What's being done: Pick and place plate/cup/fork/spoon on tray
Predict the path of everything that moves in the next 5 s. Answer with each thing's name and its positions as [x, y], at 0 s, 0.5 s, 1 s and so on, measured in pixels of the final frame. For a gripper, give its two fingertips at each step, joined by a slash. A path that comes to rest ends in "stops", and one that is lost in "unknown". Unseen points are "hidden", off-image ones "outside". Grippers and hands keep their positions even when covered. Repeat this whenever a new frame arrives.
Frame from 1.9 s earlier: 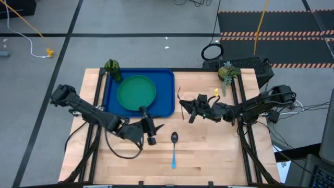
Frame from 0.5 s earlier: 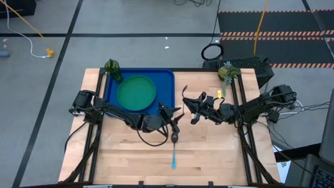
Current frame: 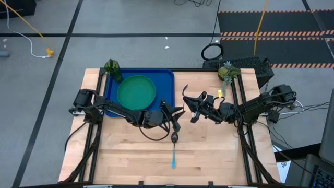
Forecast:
fork with blue handle: [184, 98] [184, 100] [182, 105] [180, 111] [180, 114] [180, 113] [179, 111] [178, 109] [177, 107] [175, 106] [174, 105]
robot's left gripper: [183, 107]/[185, 110] [184, 109]/[184, 109] [177, 109]/[177, 110] [174, 118]/[174, 118] [175, 121]/[175, 121] [176, 120]/[176, 120] [175, 118]/[176, 119] [171, 116]/[172, 121] [168, 112]/[170, 117] [165, 109]/[168, 114] [165, 111]/[168, 116]
robot's right gripper: [184, 99]/[184, 99] [184, 99]/[184, 99] [182, 104]/[183, 101] [178, 113]/[178, 109] [178, 116]/[178, 114] [178, 116]/[178, 116] [178, 114]/[178, 114] [178, 113]/[178, 113] [176, 111]/[176, 111] [172, 110]/[172, 110] [171, 109]/[171, 109]

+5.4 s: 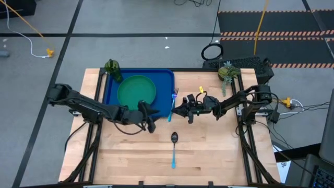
fork with blue handle: [173, 104] [172, 102] [170, 101] [169, 101] [169, 101] [168, 101] [168, 102] [167, 99] [163, 97] [160, 96] [160, 96]
robot's left gripper: [159, 111]/[161, 116] [156, 112]/[157, 116] [161, 116]/[161, 120] [162, 115]/[162, 119] [164, 114]/[164, 118] [164, 116]/[164, 117] [164, 116]/[164, 116] [164, 115]/[164, 115] [161, 111]/[161, 111] stops
robot's right gripper: [171, 110]/[171, 110] [170, 108]/[170, 108] [168, 106]/[168, 106] [167, 105]/[167, 105] [167, 106]/[167, 106] [167, 106]/[167, 106] [167, 106]/[167, 106] [172, 107]/[172, 104] [188, 104]/[188, 100] [195, 104]/[195, 99] [198, 109]/[197, 105]

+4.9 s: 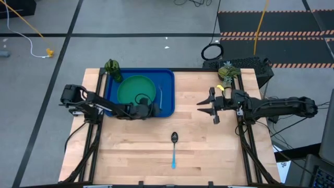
robot's left gripper: [161, 110]/[162, 110] [160, 108]/[160, 108] [160, 109]/[160, 109] [159, 109]/[160, 108] [156, 111]/[158, 110] [162, 111]/[163, 111] [167, 114]/[167, 115] [160, 98]/[161, 101] [151, 96]/[153, 98] stops
robot's right gripper: [198, 108]/[197, 104] [199, 109]/[199, 105] [201, 107]/[200, 102] [201, 107]/[200, 102] [201, 107]/[201, 102] [201, 106]/[201, 102] [192, 104]/[192, 100] [165, 113]/[165, 113] [159, 113]/[159, 112] [159, 110]/[159, 110] [158, 109]/[158, 109]

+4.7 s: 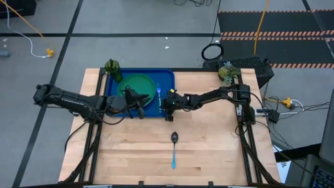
robot's right gripper: [159, 108]/[159, 108] [158, 109]/[158, 108] [158, 108]/[158, 108] [159, 111]/[159, 110] [156, 110]/[157, 110] [156, 108]/[157, 107] [157, 106]/[157, 106] [157, 105]/[157, 105] [156, 106]/[156, 106] [162, 115]/[162, 115] [170, 129]/[170, 128]

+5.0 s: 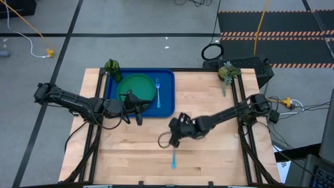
spoon with blue handle: [174, 148] [174, 148] [174, 148] [174, 148] [174, 148] [175, 147] [176, 146] [178, 143] [178, 143] [178, 142] [177, 136]
robot's left gripper: [151, 102]/[152, 104] [154, 110]/[154, 113] [159, 123]/[160, 126] [158, 129]/[159, 133] [158, 129]/[158, 132] [158, 128]/[158, 131] [158, 128]/[158, 132] [158, 128]/[158, 132] [158, 128]/[158, 132] [159, 130]/[160, 133] [161, 127]/[161, 130]
robot's right gripper: [170, 129]/[170, 128] [172, 152]/[175, 146] [168, 162]/[171, 155] [169, 155]/[173, 150] [170, 150]/[175, 146] [174, 145]/[179, 140] [173, 140]/[178, 135] [174, 146]/[178, 140] [174, 145]/[178, 139] [175, 142]/[177, 139] [176, 136]/[177, 136]

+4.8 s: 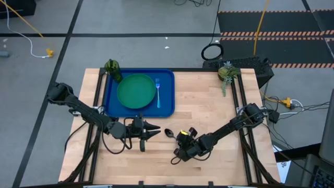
spoon with blue handle: [178, 140] [175, 129] [169, 117] [161, 102] [161, 91] [165, 90] [167, 90] [168, 91] stops
robot's left gripper: [160, 129]/[160, 132] [161, 122]/[161, 125] [156, 113]/[157, 116] [144, 105]/[146, 108] stops
robot's right gripper: [177, 138]/[177, 137] [175, 130]/[175, 130] [168, 118]/[168, 118] [160, 100]/[160, 100] [160, 89]/[160, 89] [166, 85]/[166, 85] [166, 87]/[166, 87] [166, 88]/[166, 88] [166, 89]/[166, 89] stops

